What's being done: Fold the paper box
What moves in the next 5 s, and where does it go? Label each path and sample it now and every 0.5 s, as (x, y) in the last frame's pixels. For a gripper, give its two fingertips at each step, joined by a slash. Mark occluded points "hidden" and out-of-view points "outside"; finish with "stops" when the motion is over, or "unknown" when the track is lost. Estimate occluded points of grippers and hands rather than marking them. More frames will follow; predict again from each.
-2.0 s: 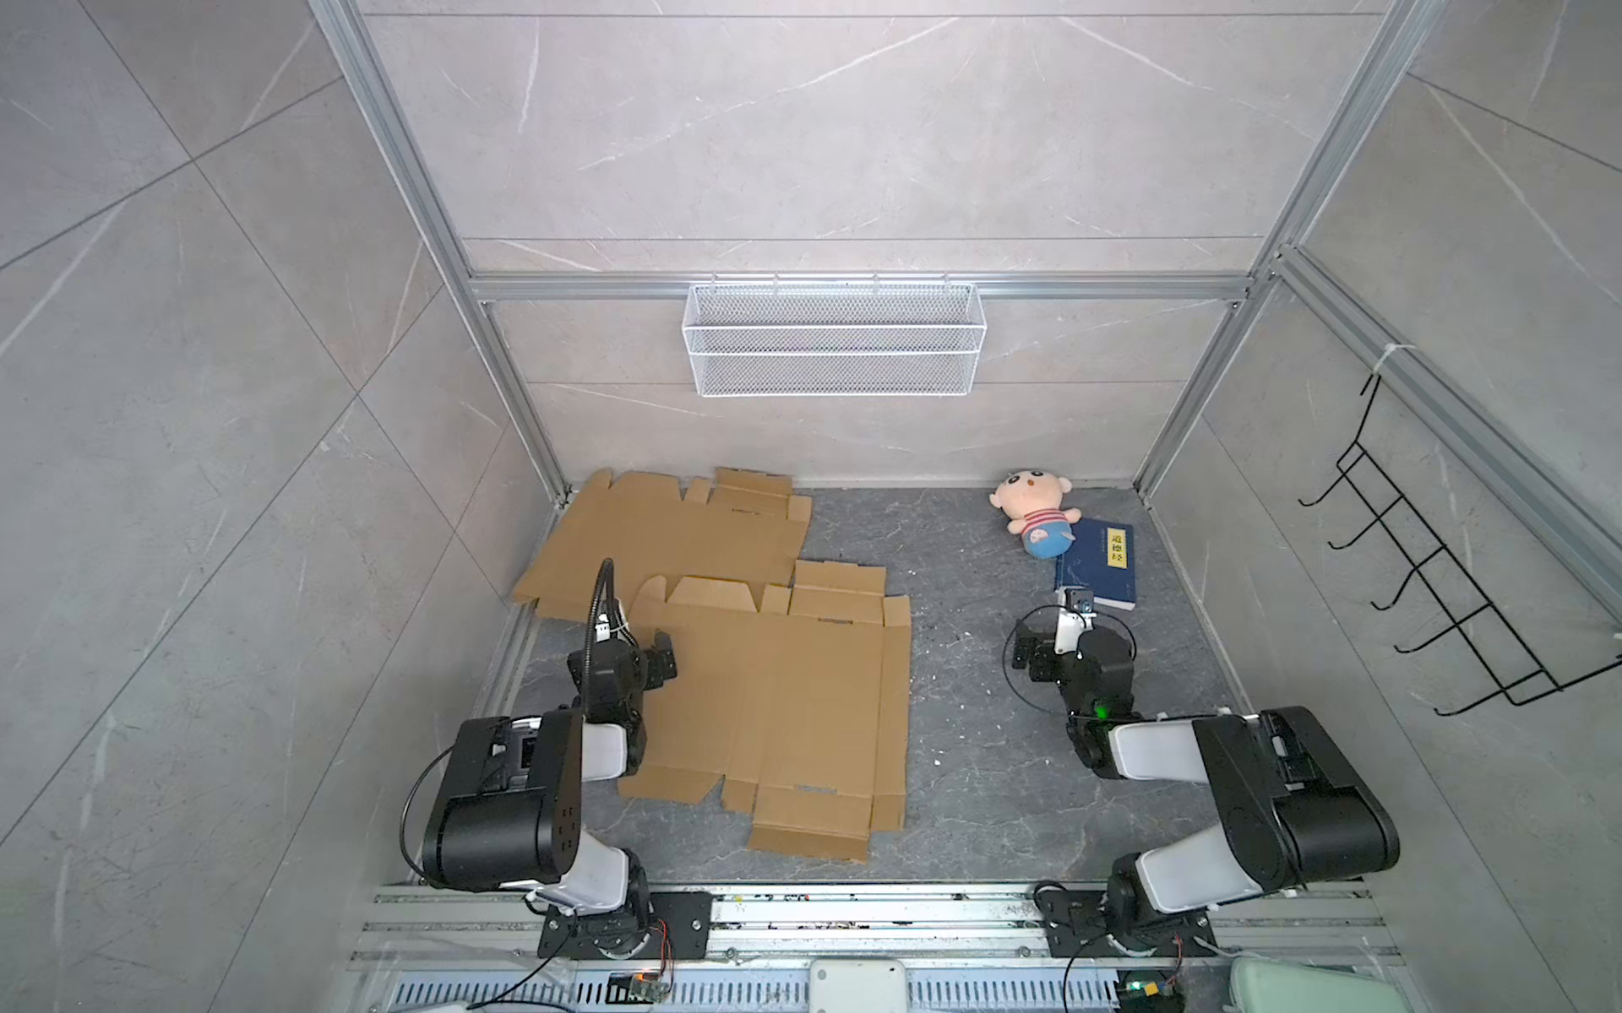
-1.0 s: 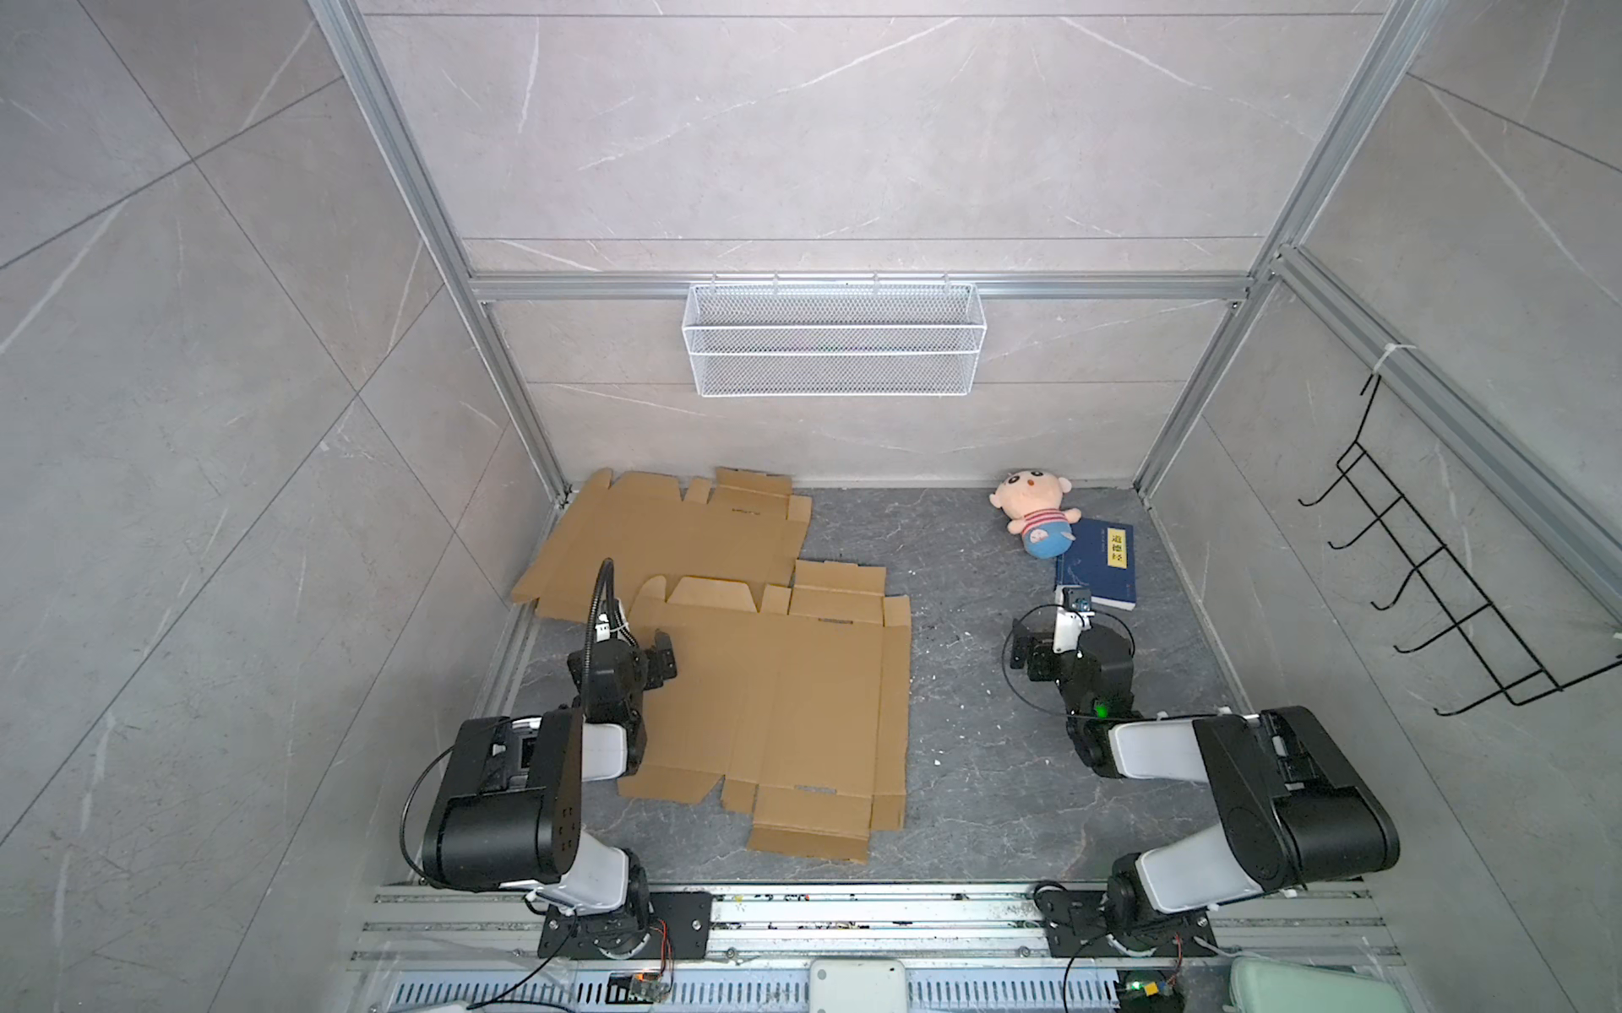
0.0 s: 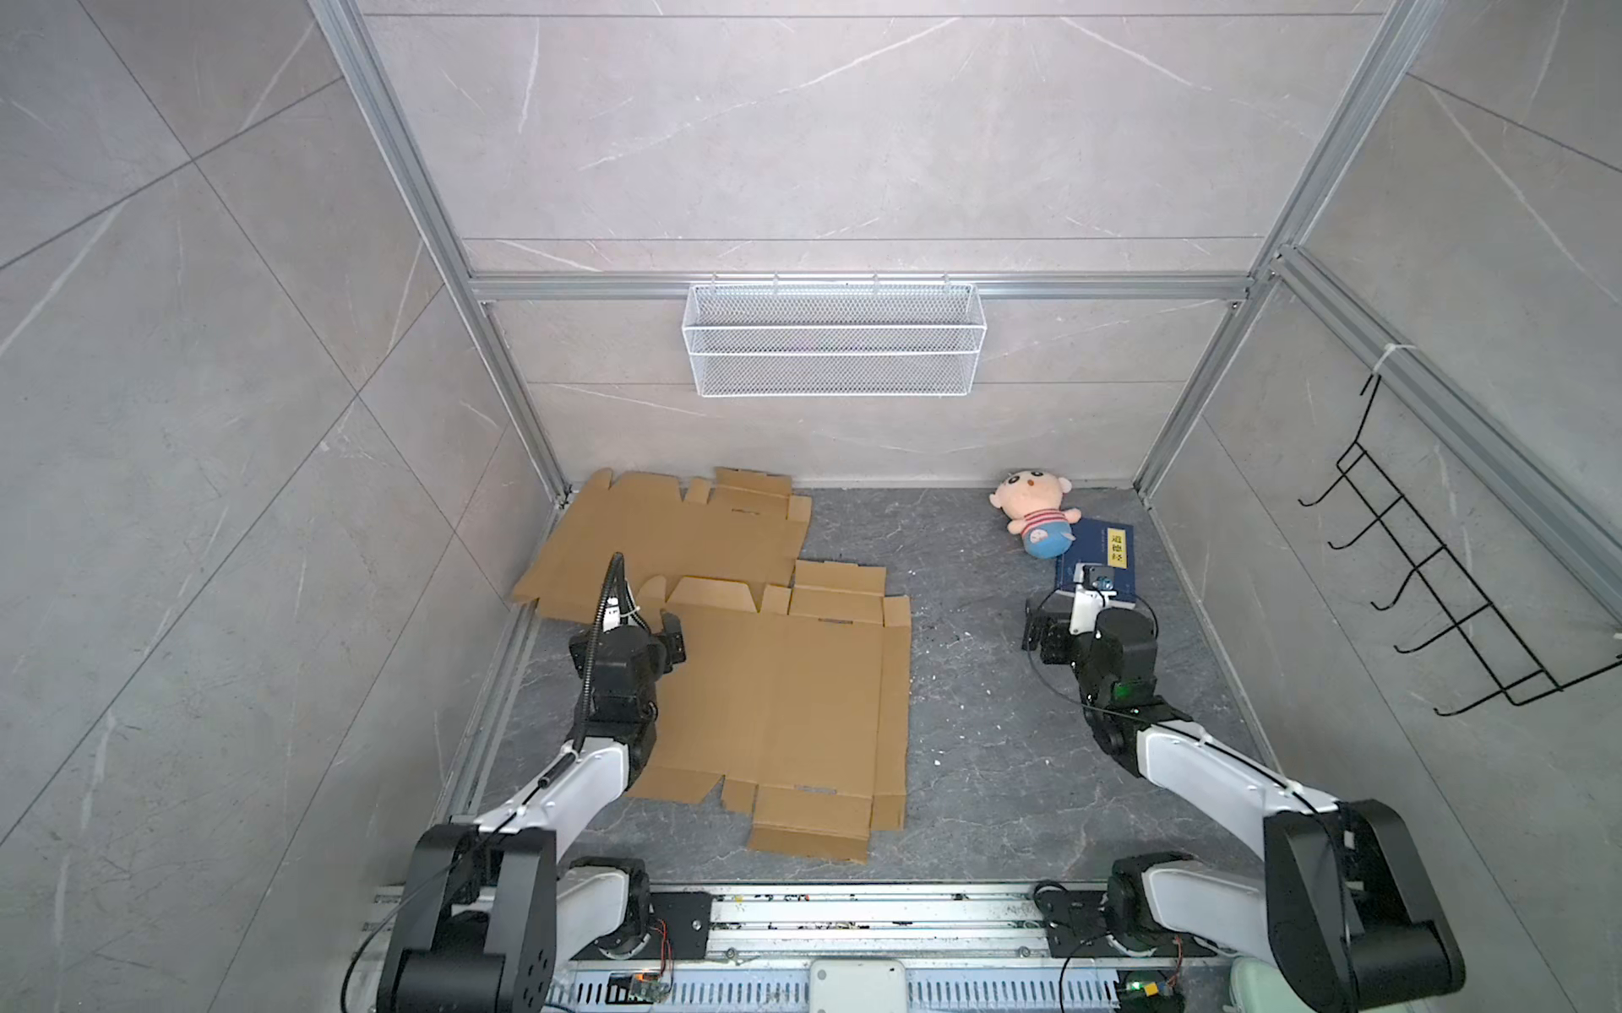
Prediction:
brown cardboard box blank: (773, 702) (773, 702) (773, 702) (773, 702) (773, 702) (789, 700) (855, 690) (881, 691) (884, 691) (883, 676) (912, 665)
robot's left gripper: (594, 628)/(658, 614) (569, 616)/(632, 581) (714, 636)/(757, 623) (772, 669)/(796, 661) (782, 686)/(794, 681) (777, 660)/(790, 654) (795, 588)/(812, 585) (833, 671)/(846, 669) (826, 684)/(838, 682) (819, 676)/(832, 673) (772, 566)/(795, 564)
robot's right gripper: (1028, 602)/(1092, 604) (1051, 583)/(1099, 598) (929, 673)/(957, 684) (900, 690)/(925, 703) (886, 685)/(902, 695) (897, 678)/(899, 680) (979, 626)/(983, 628) (986, 636)/(1005, 640) (995, 668)/(1025, 681) (998, 638)/(1003, 639) (976, 567)/(978, 565)

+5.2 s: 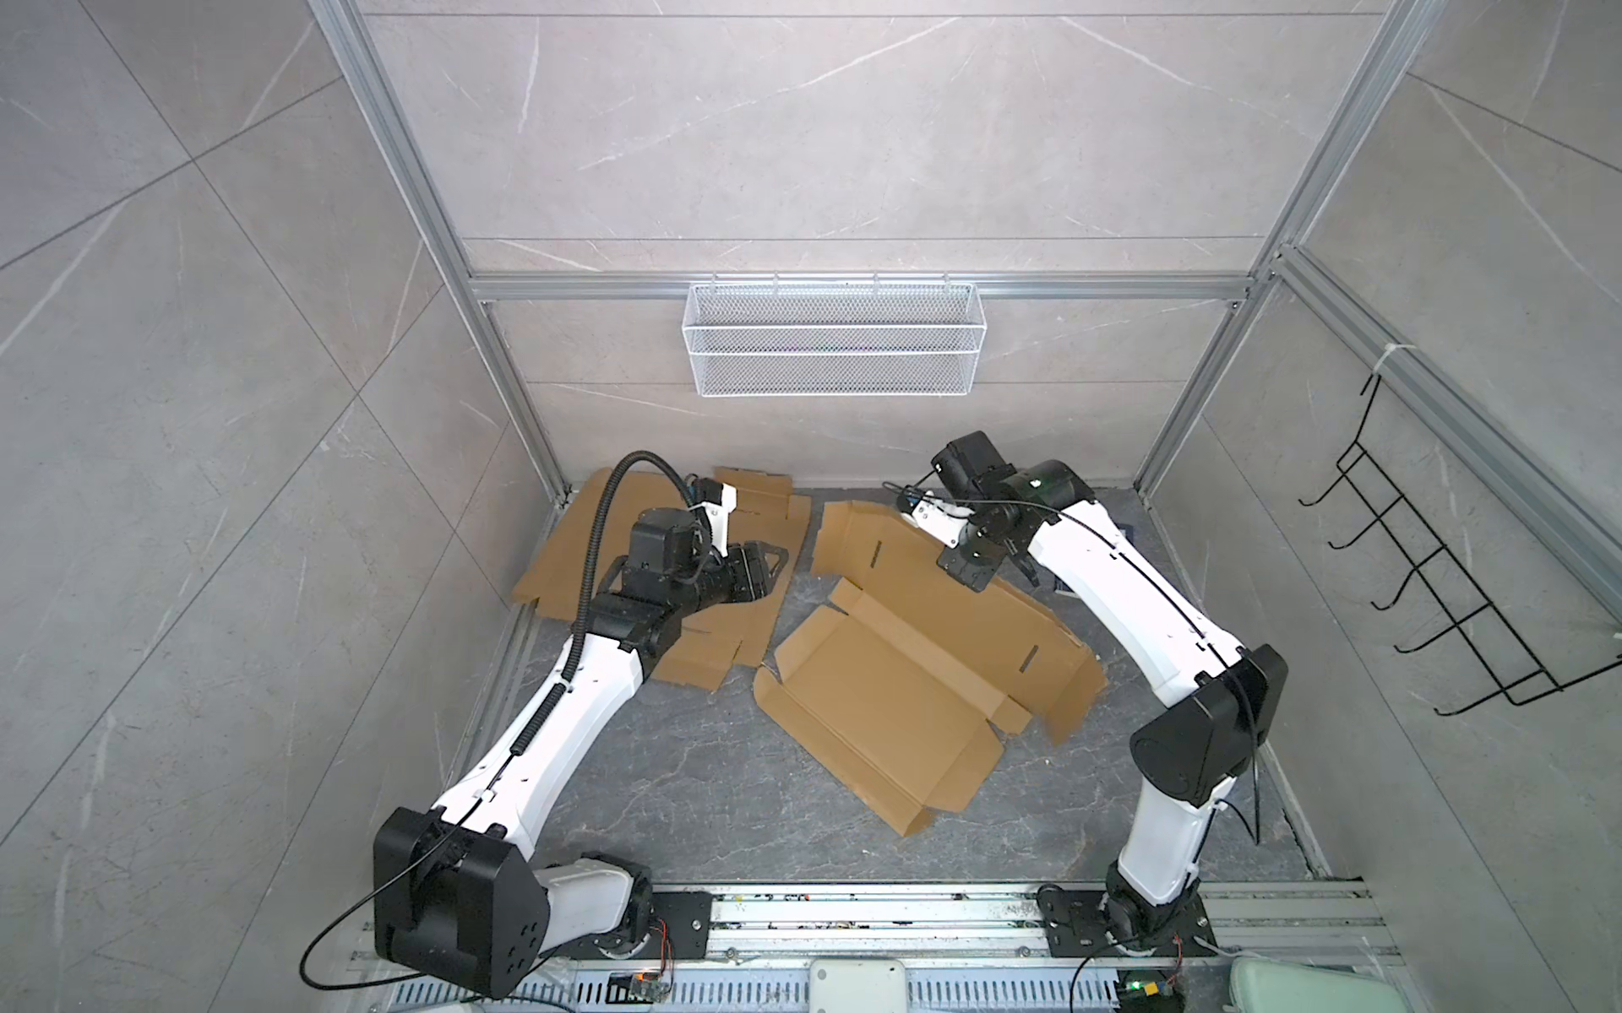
brown cardboard box blank: (928, 664) (923, 692) (909, 696) (900, 698) (896, 702) (896, 690) stops
robot's left gripper: (758, 559)/(785, 555) (764, 530)/(797, 522) (813, 540)/(847, 535) (825, 561)/(855, 554) (823, 556)/(850, 545) (813, 564)/(839, 552) (779, 586)/(805, 576) (784, 678)/(816, 672) (785, 653)/(817, 649) (708, 576)/(741, 574) (733, 584)/(764, 588)
robot's right gripper: (965, 561)/(967, 558) (935, 578)/(936, 576) (926, 575)/(927, 572) (921, 574)/(921, 571) (910, 577)/(910, 575) stops

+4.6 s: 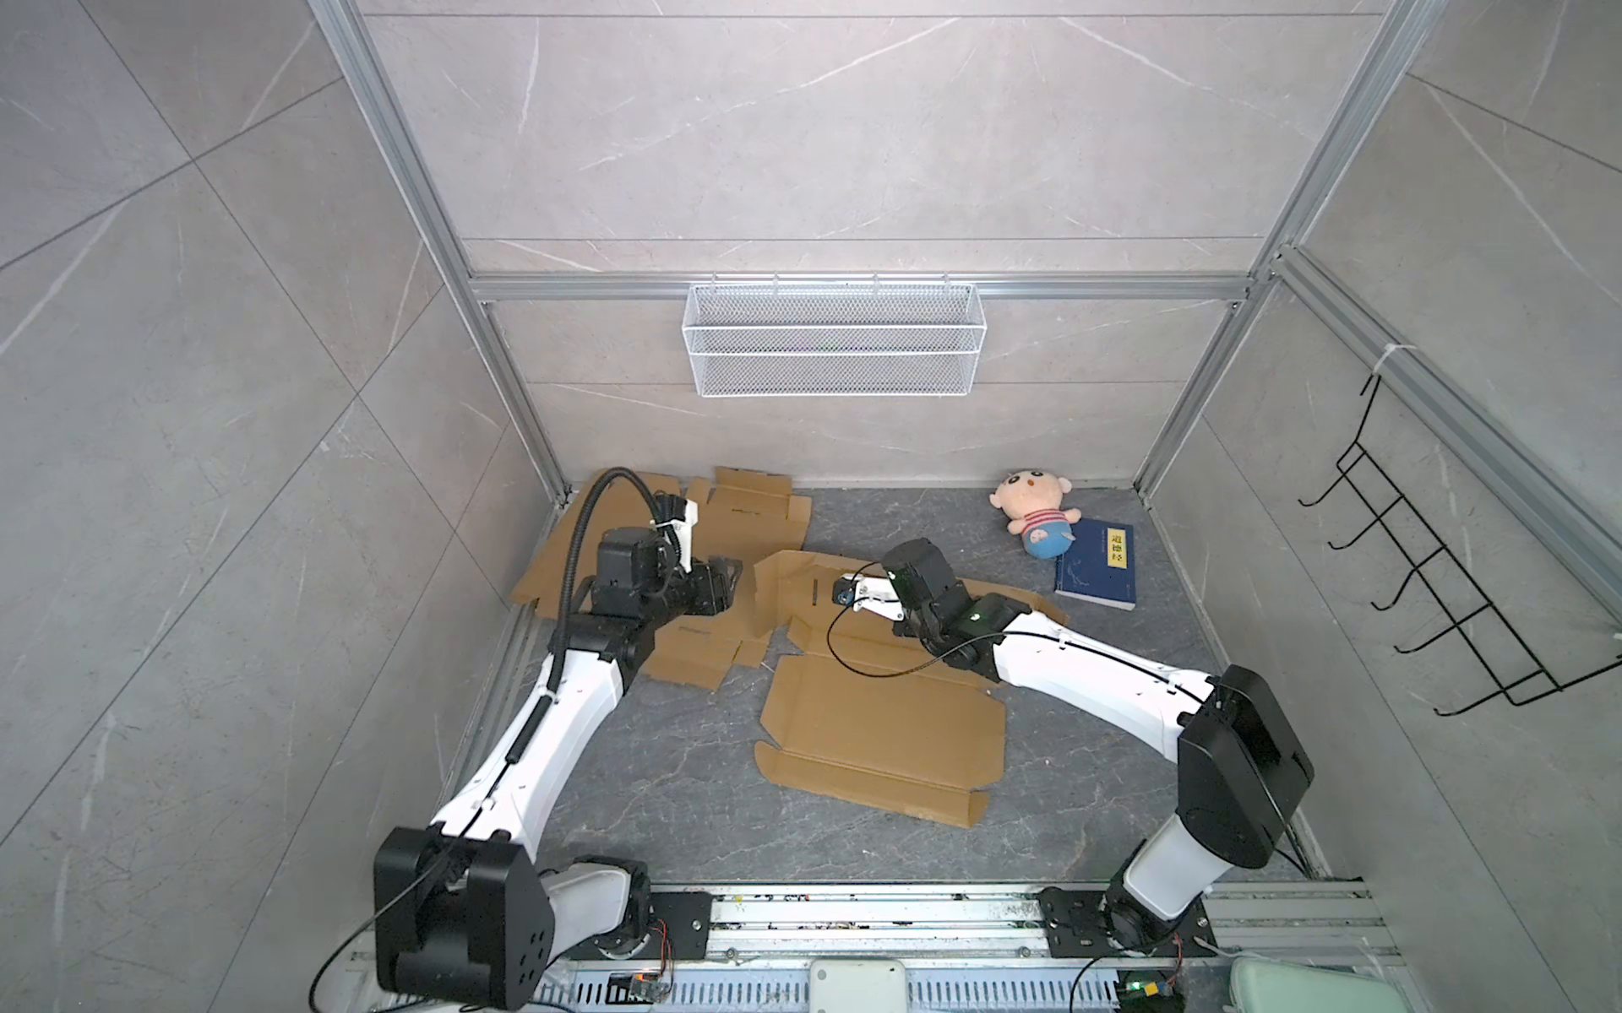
robot's left gripper: (706, 568)/(741, 567) (738, 582)/(767, 586) (775, 584)/(775, 584) (793, 581)/(793, 581) (797, 604)/(797, 604) (797, 613)/(797, 613) (789, 639)/(801, 636) (714, 582)/(734, 576) (811, 696)/(826, 697) (799, 728)/(803, 728) (797, 717)/(810, 716)

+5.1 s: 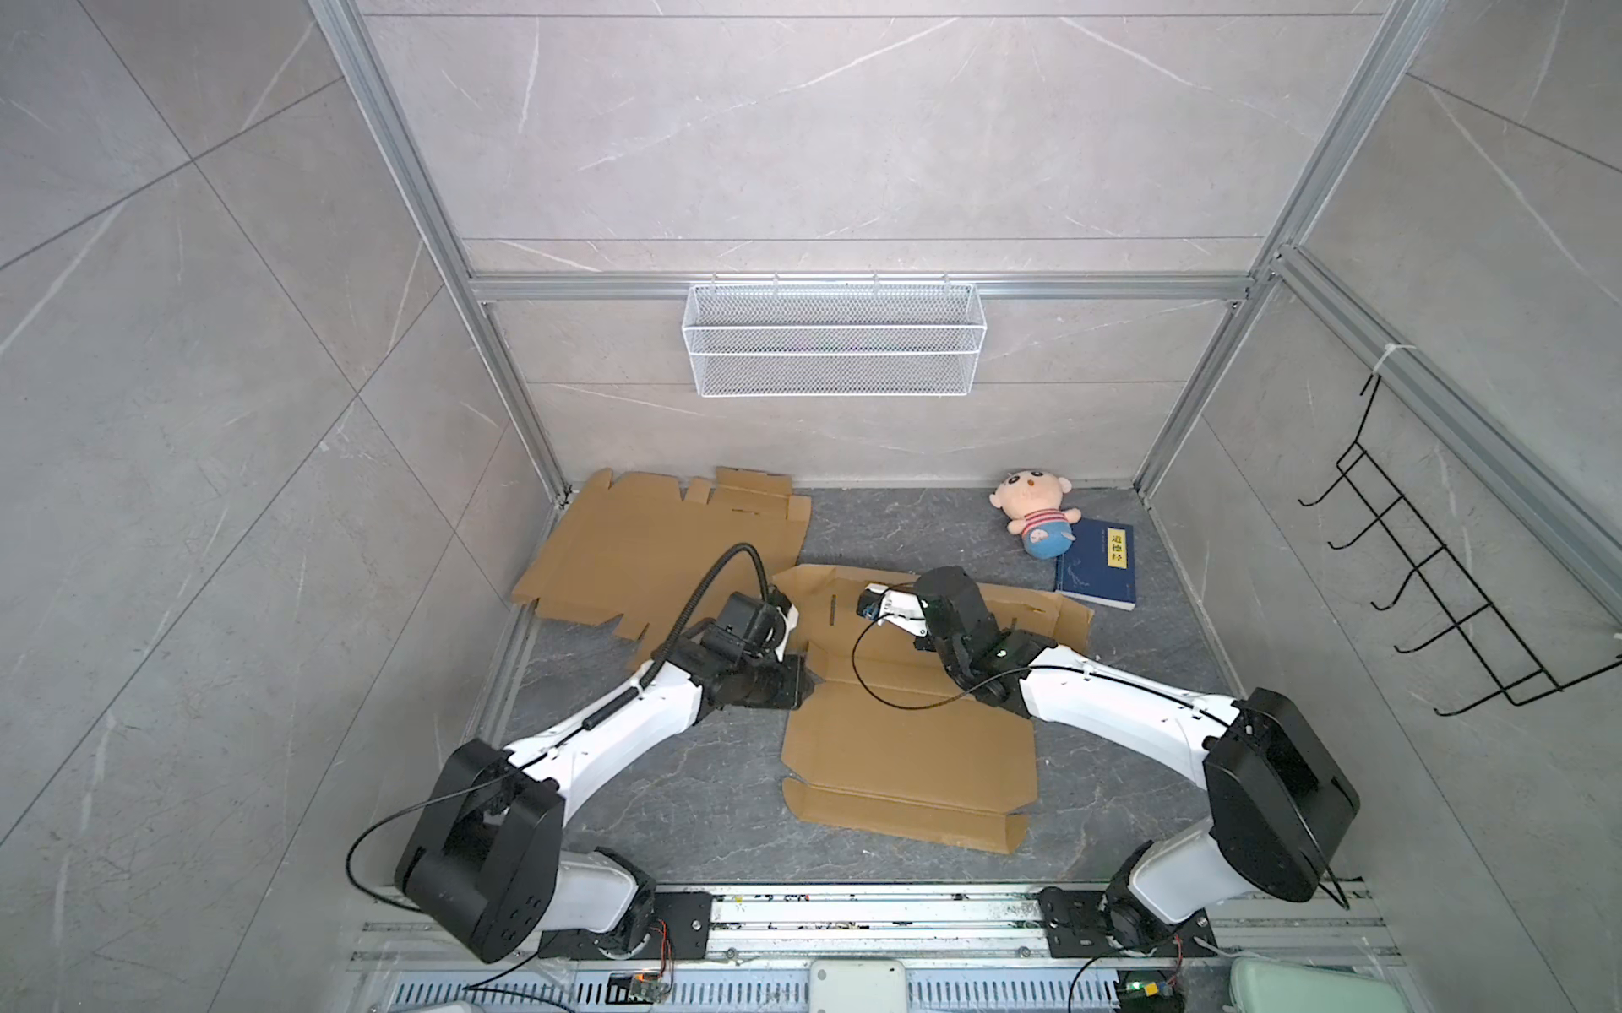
brown cardboard box blank: (920, 702) (920, 699) (920, 693) (921, 692) (922, 693) (922, 694) (917, 689) (914, 686) (909, 682) (900, 677) (892, 673)
robot's left gripper: (796, 689)/(811, 689) (713, 603)/(733, 596) (772, 591)/(792, 589) (793, 615)/(812, 618) (801, 633)/(822, 637) (798, 642)/(820, 645) (810, 622)/(832, 628) (811, 606)/(828, 608) (812, 606)/(814, 606) (808, 605)/(810, 605) (797, 610)/(799, 610)
robot's right gripper: (929, 586)/(930, 584) (927, 587)/(927, 584) (924, 582)/(924, 579) (925, 576)/(925, 573) (925, 588)/(925, 585) (920, 595)/(920, 593) (920, 595)/(921, 593) (917, 592)/(918, 590) (909, 595)/(910, 593) (905, 606)/(910, 588) (945, 543)/(974, 529)

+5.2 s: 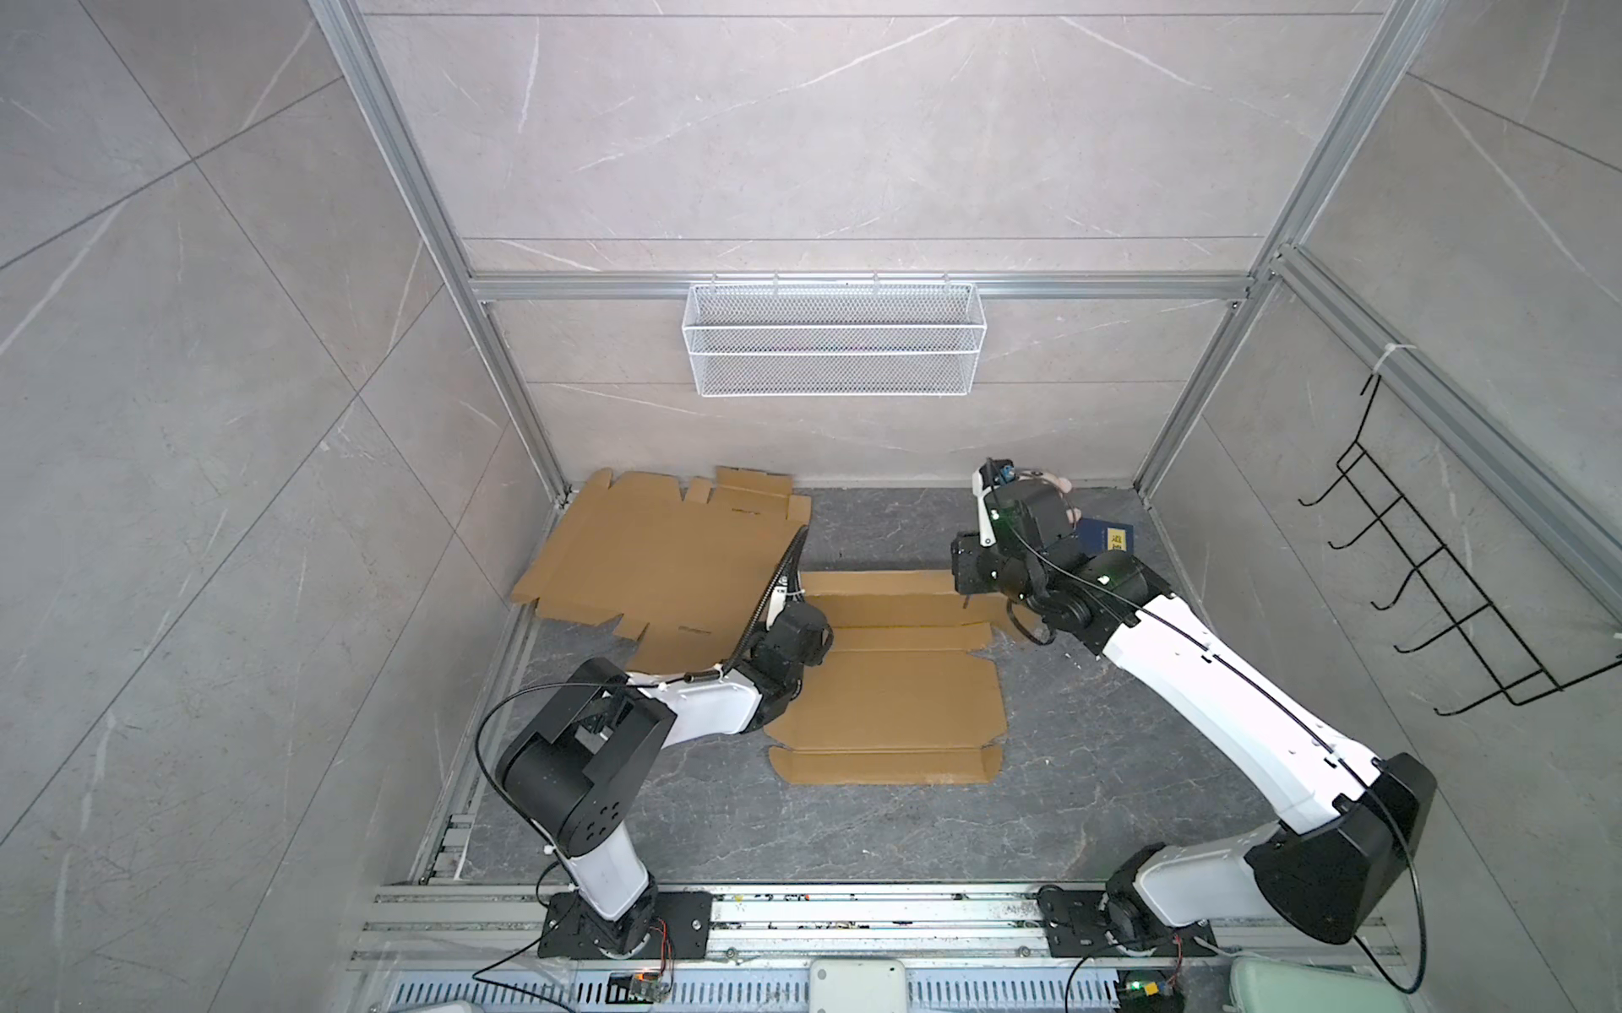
robot's right gripper: (952, 547)/(980, 545) (930, 582)/(959, 585) (936, 581)/(963, 585) (974, 567)/(1017, 578) (952, 577)/(984, 589) (949, 580)/(974, 590) (1028, 562)/(1065, 567) (1012, 593)/(1037, 585) (1016, 604)/(1021, 602) (1015, 621)/(1018, 620) (997, 639)/(999, 639)

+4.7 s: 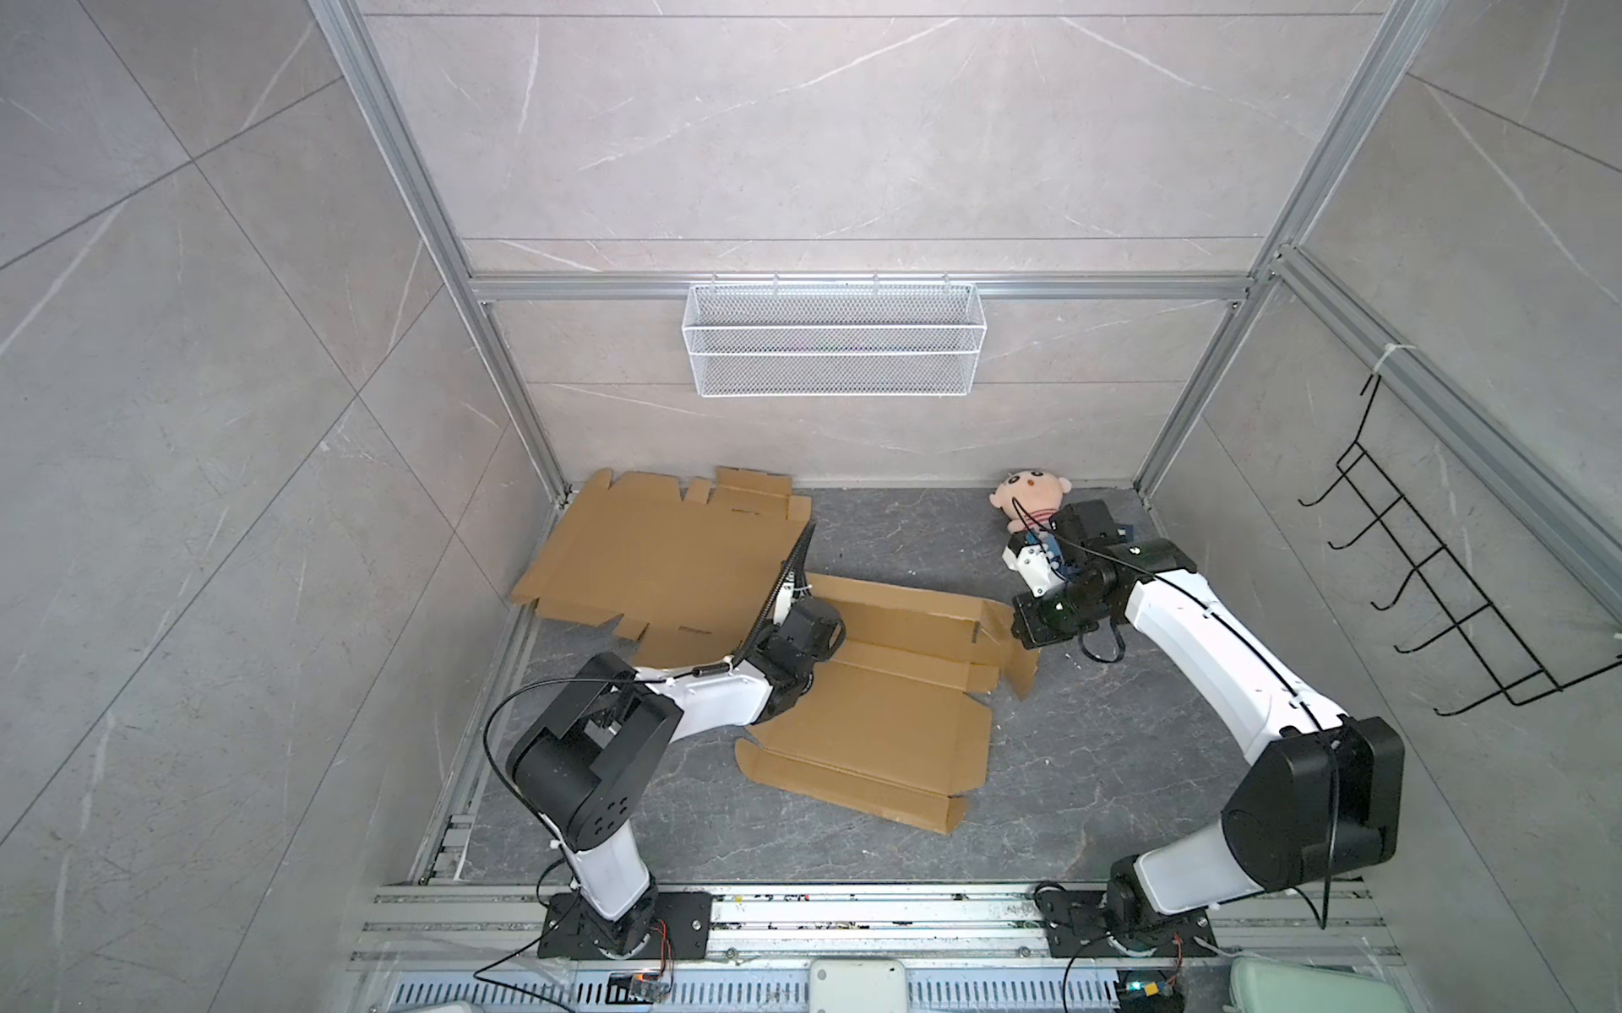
brown cardboard box blank: (884, 694) (883, 691) (882, 687) (884, 677) (884, 672) (884, 668) stops
robot's left gripper: (792, 613)/(794, 613) (792, 614)/(794, 614) (790, 613)/(792, 613) (785, 614)/(786, 614) (782, 614)/(788, 613) (763, 618)/(789, 617) (756, 608)/(784, 608) (749, 607)/(778, 606) (746, 592)/(777, 591) (947, 661)/(965, 671) (964, 693)/(975, 698)
robot's right gripper: (1015, 633)/(1018, 632) (992, 638)/(994, 638) (979, 633)/(984, 634) (984, 646)/(1009, 648) (993, 632)/(1024, 633) (1009, 609)/(1048, 603) (996, 606)/(1024, 599) (1001, 601)/(1011, 599) stops

